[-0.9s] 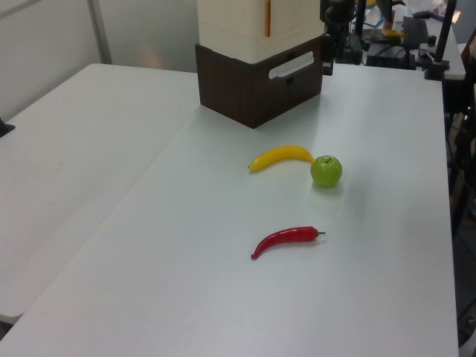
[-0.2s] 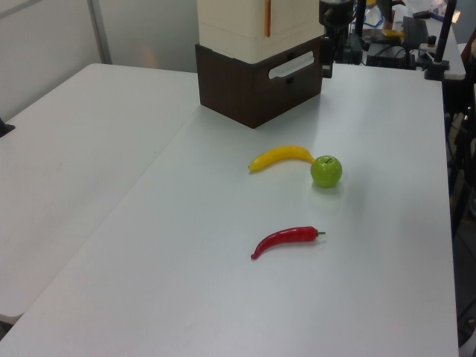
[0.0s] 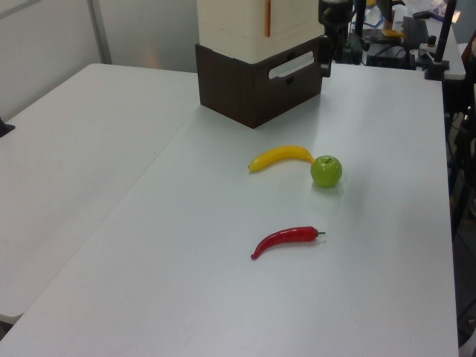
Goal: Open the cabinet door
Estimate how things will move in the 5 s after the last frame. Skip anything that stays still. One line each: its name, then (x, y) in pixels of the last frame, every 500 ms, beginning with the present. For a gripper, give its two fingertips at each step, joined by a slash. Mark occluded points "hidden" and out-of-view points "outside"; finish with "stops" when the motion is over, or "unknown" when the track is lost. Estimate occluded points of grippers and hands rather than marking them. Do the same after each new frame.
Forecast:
gripper: (336, 62)/(325, 78) (325, 43)/(309, 55) (304, 20)/(283, 26) (286, 16)/(267, 22) (278, 14)/(264, 20) (272, 18)/(265, 20) (270, 18)/(267, 20) (277, 21)/(273, 22) (293, 30)/(283, 34) (311, 8)/(289, 17) outside

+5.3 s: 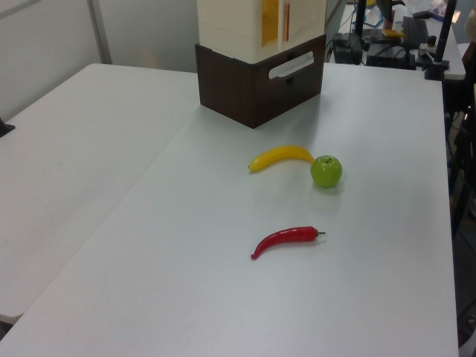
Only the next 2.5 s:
cream cabinet door with orange handle: (301, 16) (307, 16) (324, 17) (339, 16) (348, 15) (352, 15)
gripper: outside outside (313, 1)/(292, 12) (323, 20)/(306, 31) (318, 51)/(306, 65) (337, 61)/(327, 76)

